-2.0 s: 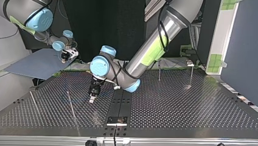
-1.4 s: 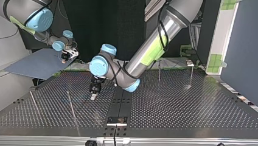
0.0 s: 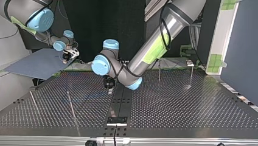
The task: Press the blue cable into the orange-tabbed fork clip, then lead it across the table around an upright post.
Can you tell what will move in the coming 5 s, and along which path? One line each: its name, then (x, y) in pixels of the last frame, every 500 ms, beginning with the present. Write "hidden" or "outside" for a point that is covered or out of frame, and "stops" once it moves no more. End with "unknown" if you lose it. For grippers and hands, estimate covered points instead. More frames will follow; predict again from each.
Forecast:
robot's left gripper: (109, 90) (110, 90) (108, 92) (100, 80) (99, 77) (91, 85) (78, 88) (75, 90) (74, 87) (74, 88) (78, 89)

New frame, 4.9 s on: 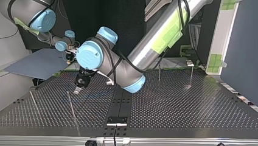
robot's left gripper: (78, 89) (78, 89) (85, 90) (86, 90) (86, 89) (90, 91) (93, 94) (96, 95) (104, 91) (110, 86) (115, 79)

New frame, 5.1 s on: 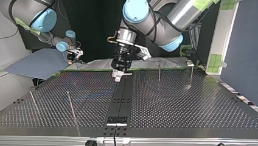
robot's left gripper: (116, 78) (121, 72) (127, 65) (135, 55) (140, 47) (144, 41) (147, 35) (145, 40) stops

